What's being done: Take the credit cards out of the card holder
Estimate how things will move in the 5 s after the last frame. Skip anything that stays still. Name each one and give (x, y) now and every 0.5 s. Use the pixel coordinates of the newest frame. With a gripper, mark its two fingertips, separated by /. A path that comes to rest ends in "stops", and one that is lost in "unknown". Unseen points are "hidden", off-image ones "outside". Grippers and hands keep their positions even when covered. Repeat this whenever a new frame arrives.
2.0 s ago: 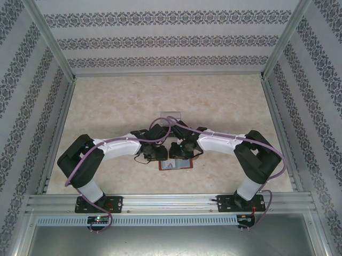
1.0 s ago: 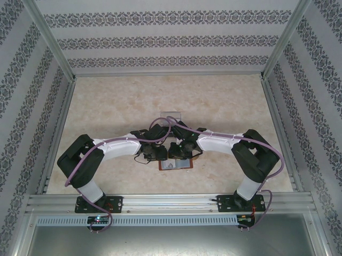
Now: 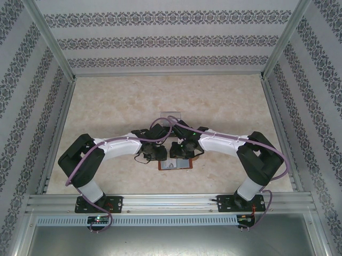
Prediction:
white card with dark print: (170, 159) (170, 159) (168, 158) (167, 158) (168, 158) (171, 158) (178, 156) (180, 147) (176, 134) (173, 125) (172, 122)
robot's left gripper: (159, 158)/(164, 158) (159, 158)/(164, 158) (158, 158)/(163, 158) (157, 158)/(162, 158) (157, 158)/(162, 158) (158, 158)/(162, 158) (158, 158)/(162, 158) (157, 158)/(161, 158) (152, 160)/(158, 160) (144, 159)/(151, 159) (140, 160)/(146, 159)
robot's right gripper: (173, 156)/(177, 157) (172, 158)/(175, 159) (171, 157)/(173, 158) (170, 156)/(171, 157) (171, 155)/(172, 156) (174, 154)/(175, 155) (180, 154)/(181, 154) (184, 144)/(185, 144) (181, 134)/(181, 134) (175, 123)/(175, 123) (172, 119)/(172, 118)

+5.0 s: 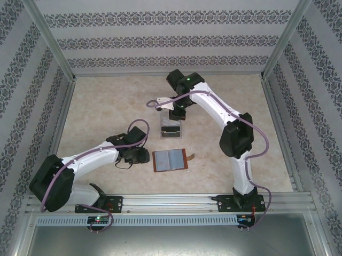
robot's left gripper: (140, 160)/(146, 159) (139, 159)/(146, 159) (139, 160)/(146, 159) (139, 160)/(146, 159) (138, 159)/(145, 158) (139, 153)/(145, 152) (134, 149)/(140, 148) stops
robot's right gripper: (172, 119)/(172, 118) (171, 118)/(171, 118) (170, 122)/(170, 122) (170, 122)/(170, 118) (174, 118)/(176, 113) (177, 136)/(181, 135) (161, 154)/(166, 154) (153, 160)/(158, 160) (157, 162)/(163, 161) (164, 162)/(171, 161) (170, 161)/(177, 159)

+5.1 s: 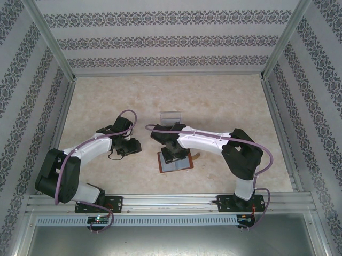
brown card holder: (175, 161) (175, 161) (175, 161) (177, 160) (178, 160) (180, 160) (182, 159) (183, 159) (183, 159) (181, 160) (180, 161)
robot's left gripper: (133, 152)/(139, 150) (134, 151)/(139, 150) (134, 151)/(140, 150) (134, 151)/(140, 150) (134, 151)/(140, 150) (134, 152)/(140, 150) (134, 152)/(140, 151) (134, 153)/(140, 151) (147, 154)/(153, 153) (160, 160)/(165, 159) (163, 157)/(167, 157)
robot's right gripper: (170, 160)/(178, 158) (174, 159)/(184, 156) (155, 162)/(164, 160) (156, 165)/(164, 164) (159, 164)/(167, 163) (161, 163)/(169, 163) (169, 163)/(178, 161) (172, 161)/(179, 159) (179, 157)/(188, 156) (179, 160)/(186, 161) (180, 158)/(187, 160)

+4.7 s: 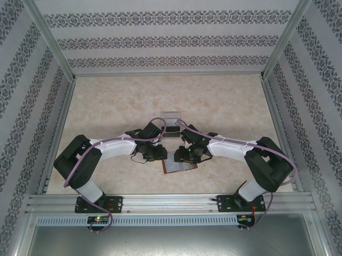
robot's right gripper: (177, 160)/(183, 162) (178, 156)/(185, 157) (173, 158)/(179, 158) (169, 159)/(173, 159) (168, 160)/(171, 160) (169, 160)/(170, 161) (170, 162)/(171, 162) (174, 161)/(177, 161) (178, 161)/(183, 160) (183, 159)/(189, 158) (193, 159)/(200, 159)

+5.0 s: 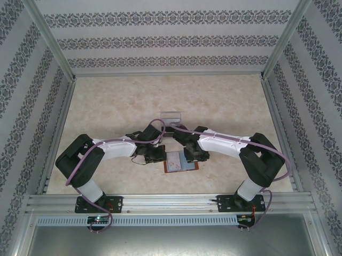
robot's right gripper: (193, 160)/(200, 159) (180, 158)/(186, 158) (176, 157)/(182, 158) (172, 158)/(177, 159) (171, 160)/(175, 160) (171, 157)/(175, 158) (171, 160)/(174, 160) (169, 160)/(173, 160) (172, 160)/(176, 160) stops

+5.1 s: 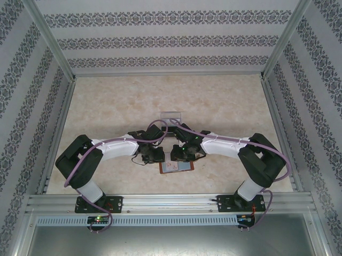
white card with pink print: (172, 162) (174, 161) (173, 161) (171, 161) (170, 162) (170, 161) (171, 160) (179, 155) (182, 144) (178, 133) (173, 126)
robot's left gripper: (159, 161)/(162, 161) (159, 161)/(162, 161) (156, 160)/(159, 160) (158, 161)/(162, 161) (158, 161)/(162, 161) (158, 162)/(162, 162) (158, 162)/(162, 162) (158, 161)/(162, 161) (158, 159)/(163, 159) (156, 156)/(161, 156) (150, 155)/(155, 154)
robot's right gripper: (173, 159)/(177, 160) (175, 159)/(179, 160) (175, 156)/(179, 157) (175, 156)/(179, 157) (173, 159)/(177, 160) (173, 159)/(175, 160) (175, 158)/(175, 158) (184, 154)/(184, 154) (185, 141)/(185, 141) (183, 131)/(183, 131) (179, 126)/(179, 125)

